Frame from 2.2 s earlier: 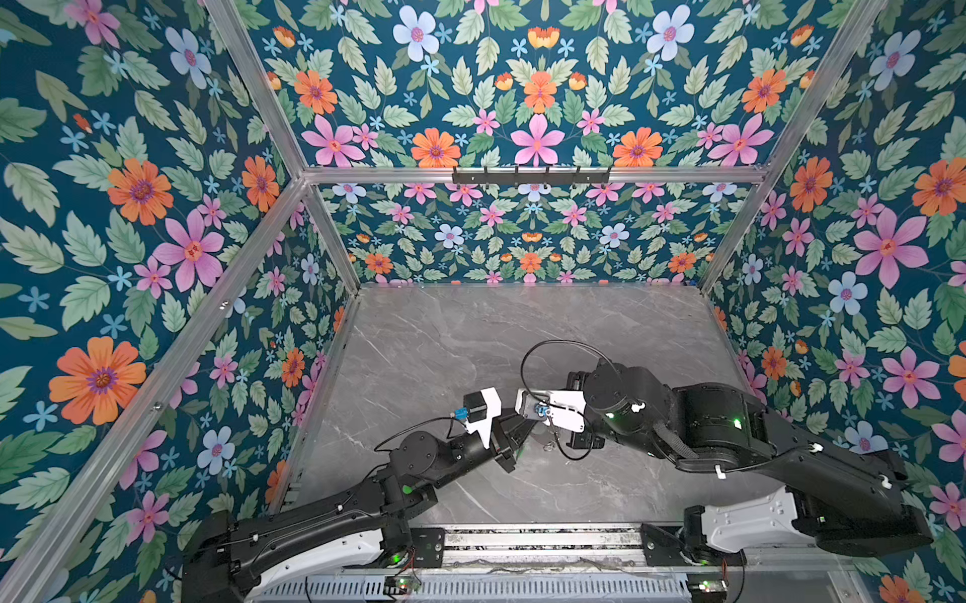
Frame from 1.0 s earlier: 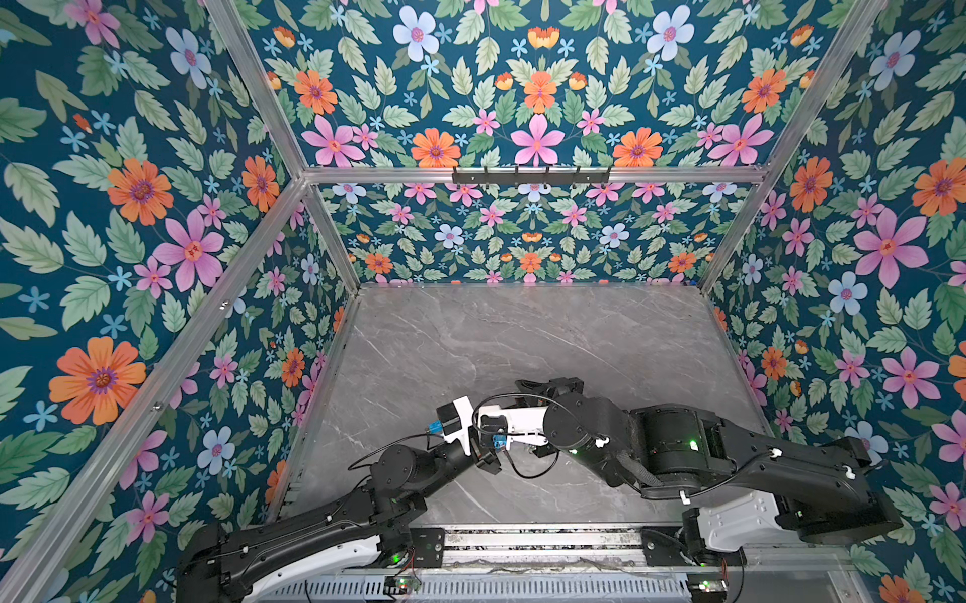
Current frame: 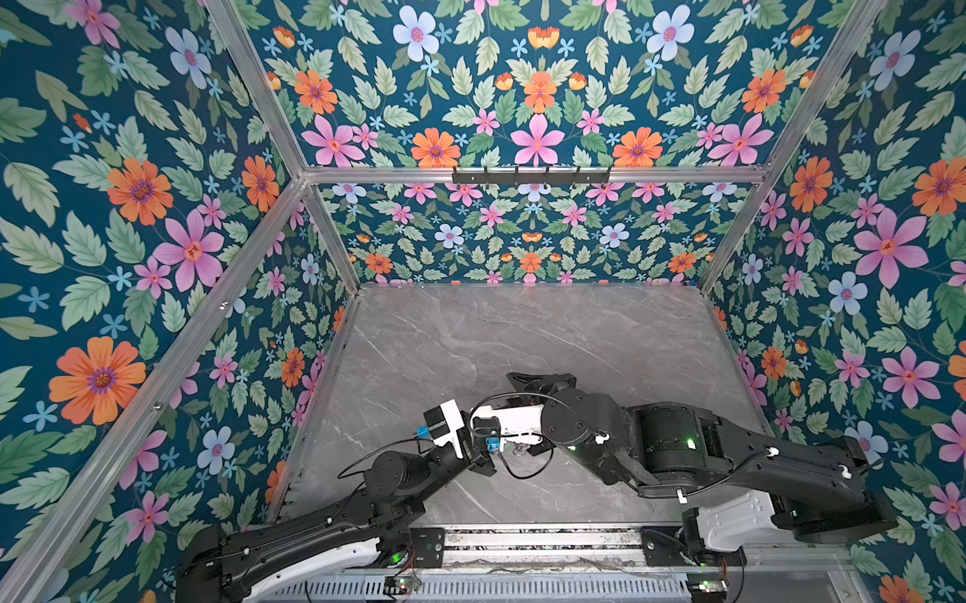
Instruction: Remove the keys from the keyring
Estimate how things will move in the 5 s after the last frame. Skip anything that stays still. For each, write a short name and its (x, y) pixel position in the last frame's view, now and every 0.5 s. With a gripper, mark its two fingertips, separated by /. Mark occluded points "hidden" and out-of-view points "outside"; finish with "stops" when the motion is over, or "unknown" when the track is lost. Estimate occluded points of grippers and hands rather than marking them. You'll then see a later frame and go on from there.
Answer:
metal keyring with red grip: hidden hidden hidden (542, 475) (538, 477) (529, 466) (524, 458) (522, 455) (522, 457) (527, 454) (549, 442)
yellow-tagged key: hidden hidden hidden hidden (522, 455) (512, 445) (506, 438) (504, 436) (502, 435) (507, 434) (537, 434)
green-tagged key: hidden hidden (535, 466) (541, 492) (531, 512) (523, 499) (520, 489) (519, 484) (520, 487) (528, 486) (548, 472)
robot's left gripper: (523, 411)/(523, 411) (515, 411)/(515, 411) (532, 428)/(532, 429) (536, 449)/(536, 450) (540, 468)/(540, 469) (527, 459)/(527, 459) (525, 446)/(525, 447) (521, 444)/(521, 445) (521, 444)/(521, 444) (522, 444)/(522, 444) (512, 417)/(520, 437)
robot's right gripper: (507, 396)/(508, 377) (498, 396)/(498, 376) (513, 414)/(508, 394) (519, 434)/(514, 410) (517, 426)/(516, 400) (536, 409)/(540, 386) (528, 441)/(529, 421) (523, 447)/(523, 434) (521, 445)/(520, 437) (522, 441)/(522, 440) (563, 414)/(563, 414)

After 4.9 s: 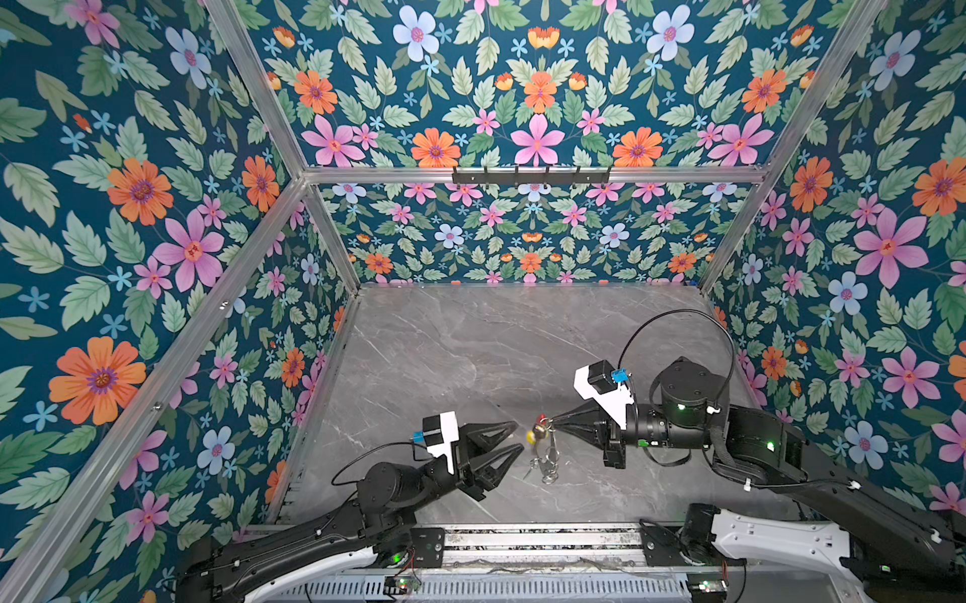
metal keyring with red grip: (546, 445) (560, 431) (557, 428) (554, 433) (554, 431) (549, 427) (548, 434) stops
yellow-tagged key: (531, 436) (557, 426) (554, 424) (552, 425) (551, 427) stops
green-tagged key: (545, 476) (558, 453) (554, 449) (545, 466) (546, 452) (545, 446) (542, 451) (545, 461) (540, 454) (547, 459) (548, 458)
robot's left gripper: (516, 423)/(522, 443) (533, 401)/(546, 417) (540, 405)/(549, 414) (551, 412)/(554, 416) (553, 414)/(553, 414) (544, 410)/(544, 410) (546, 419)/(546, 419) (543, 421)/(544, 421) (523, 417)/(532, 425) (536, 415)/(544, 428) (543, 418)/(552, 428)

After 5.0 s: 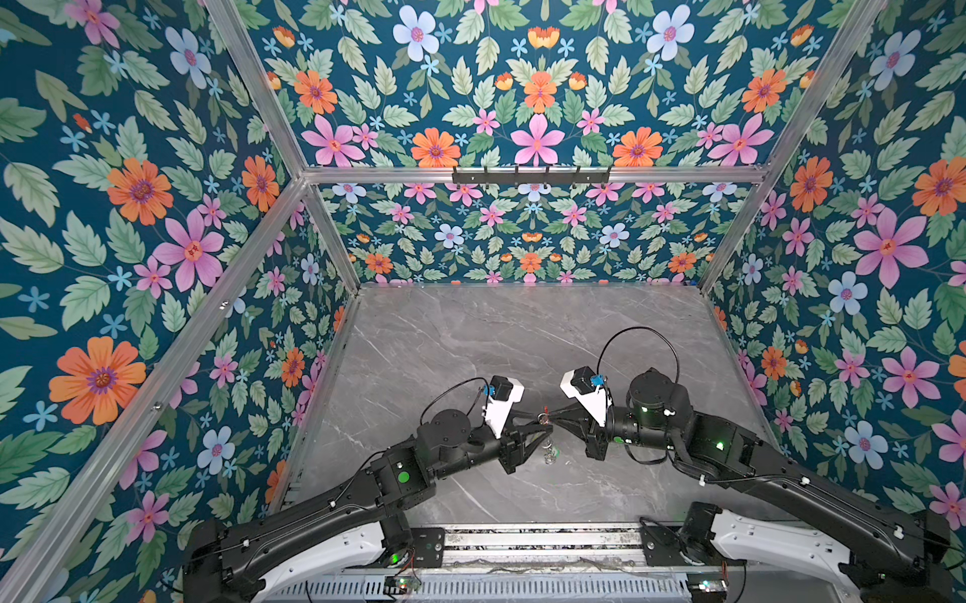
metal keyring with red grip: (546, 434) (546, 435) (545, 436) (546, 436) (550, 437) (552, 439) (569, 448) (558, 434) (539, 434) (562, 460) (547, 443)
yellow-tagged key: (545, 430) (547, 429) (549, 428) (547, 432) (550, 434) (551, 439) (557, 446) (554, 437) (545, 448) (546, 459) (546, 460)
green-tagged key: (548, 458) (544, 458) (541, 458) (543, 459) (551, 463) (548, 464) (583, 484) (569, 454) hidden (593, 511) hidden
robot's left gripper: (543, 418)/(552, 428) (541, 420)/(542, 421) (540, 424)/(541, 425) (526, 424)/(536, 435) (542, 418)/(551, 435) (551, 427)/(554, 433) (553, 427)/(553, 428) (553, 419)/(553, 419) (549, 432)/(549, 432) (551, 443)/(552, 443) (551, 445)/(551, 446)
robot's right gripper: (550, 418)/(550, 417) (551, 417)/(551, 416) (556, 416)/(556, 415) (555, 419)/(555, 418) (554, 423)/(554, 422) (554, 425)/(554, 424) (556, 424)/(556, 421) (570, 394)/(578, 386) (567, 403)/(574, 395) (561, 435)/(560, 423) (555, 444)/(554, 438)

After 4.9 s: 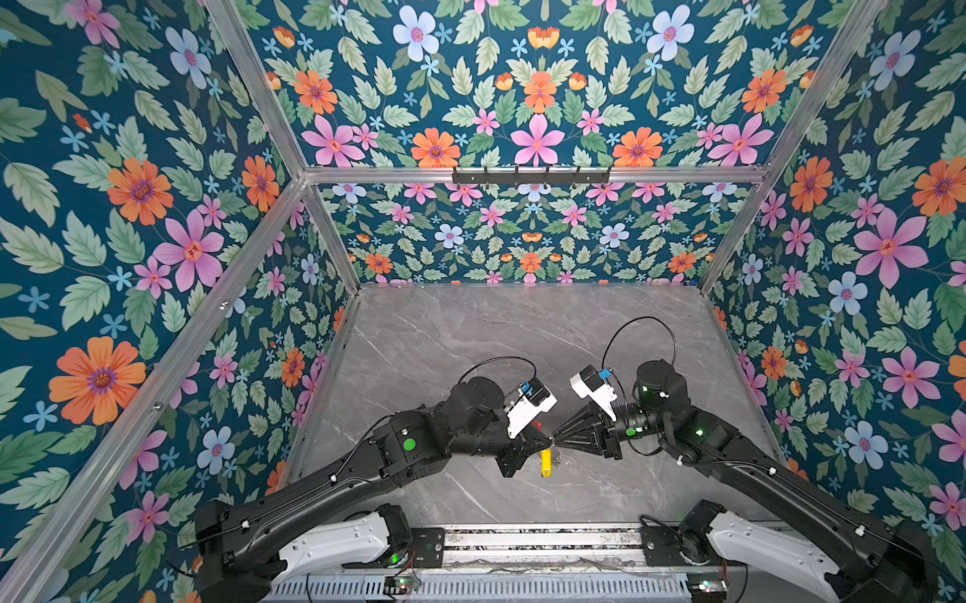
green-tagged key: hidden hidden hidden (555, 484) (562, 499) (558, 475) (561, 472) (555, 473) (560, 482) (558, 472) (552, 454)
robot's left gripper: (551, 445)/(551, 445) (551, 445)/(551, 446) (549, 443)/(553, 449) (547, 446)/(549, 449) (551, 444)/(551, 445) (535, 434)/(543, 447) (548, 421)/(556, 438) (558, 434)/(561, 440) (560, 437)/(560, 438) (563, 434)/(563, 435) (549, 436)/(549, 437)
robot's right gripper: (555, 442)/(554, 436) (554, 443)/(553, 439) (554, 442)/(554, 442) (557, 437)/(557, 436) (558, 430)/(558, 429) (561, 431)/(561, 430) (560, 435)/(560, 434) (561, 432)/(561, 431) (561, 431)/(561, 430) (565, 434)/(565, 418) (572, 436)/(574, 420)

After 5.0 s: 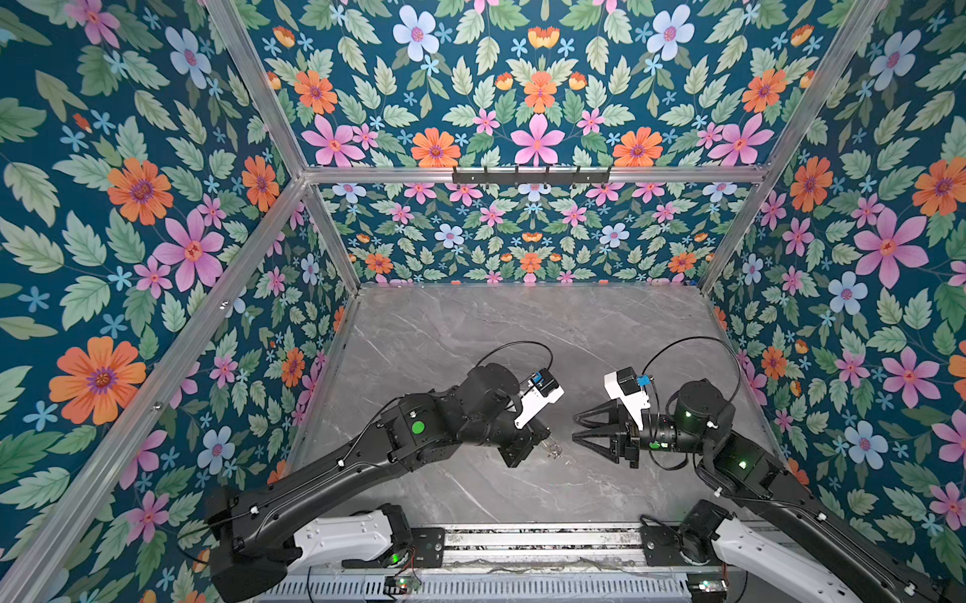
metal keyring with red grip: (545, 442) (554, 461) (554, 460) (554, 455) (556, 456) (557, 461) (559, 464) (558, 457) (555, 455) (557, 455) (568, 451)
green-tagged key: (552, 454) (565, 487) (552, 491) (554, 472) (556, 477) (560, 486) (560, 489) (559, 481) (553, 480) (545, 467) (555, 464)
robot's left gripper: (549, 436)/(549, 437) (554, 447)/(554, 448) (555, 453)/(555, 453) (555, 453)/(555, 453) (555, 452)/(555, 453) (556, 446)/(559, 452) (552, 444)/(556, 452) (549, 443)/(554, 453) (548, 447)/(550, 452) (553, 453)/(554, 454) (560, 452)/(560, 453)
robot's right gripper: (572, 436)/(574, 420) (563, 450)/(561, 437) (560, 448)/(557, 440) (559, 449)/(557, 444) (558, 448)/(558, 448) (561, 445)/(560, 444) (562, 442)/(561, 441) (562, 442)/(562, 442) (562, 442)/(562, 441) (561, 441)/(561, 440) (560, 433)/(559, 433)

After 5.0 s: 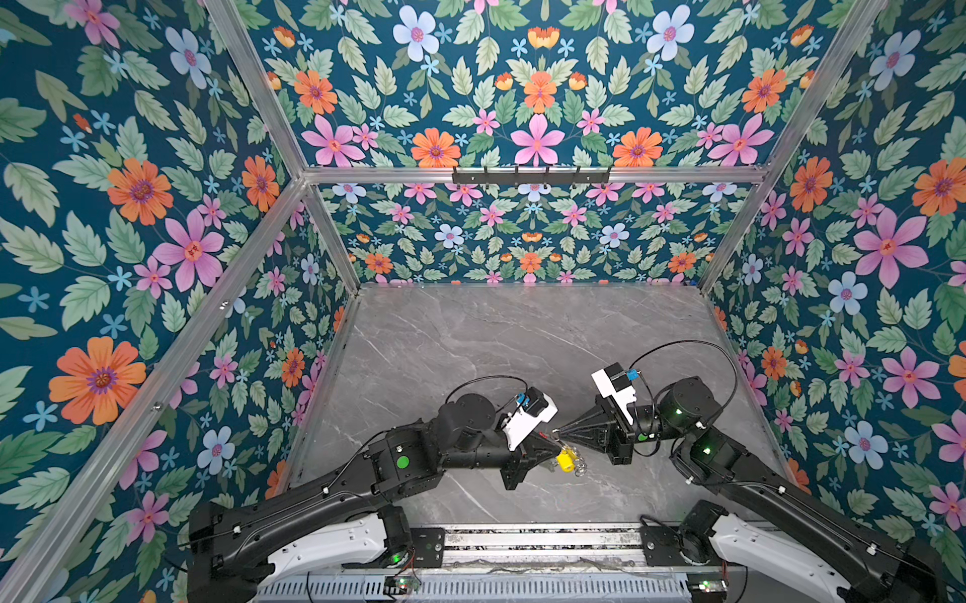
metal keyring with red grip: (568, 451) (560, 440) (569, 440) (572, 439) (568, 436) (557, 427) (550, 419) (537, 424) (552, 427) (533, 396) (537, 398)
yellow-tagged key: (565, 460) (545, 449) (507, 439) (488, 433) (489, 435) hidden hidden hidden hidden hidden hidden
green-tagged key: (555, 464) (562, 466) (560, 457) (565, 463) (560, 461) (561, 451) (549, 444) (531, 457) (554, 455) (546, 427) (555, 433)
robot's left gripper: (560, 452)/(560, 453) (539, 443)/(539, 444) (502, 433)/(503, 434) (480, 428)/(481, 428) (474, 401)/(495, 401) (532, 409)/(553, 423) (529, 407)/(552, 423) (529, 408)/(547, 420) (540, 413)/(540, 413) (520, 388)/(521, 388) (523, 385)/(524, 385)
robot's right gripper: (560, 433)/(559, 433) (571, 426)/(571, 425) (575, 426)/(575, 426) (576, 426)/(576, 425) (575, 423)/(575, 423) (565, 411)/(565, 411) (552, 406)/(553, 406) (543, 404)/(544, 404) (542, 404)/(543, 404) (561, 422)/(572, 408) (557, 437)/(566, 422)

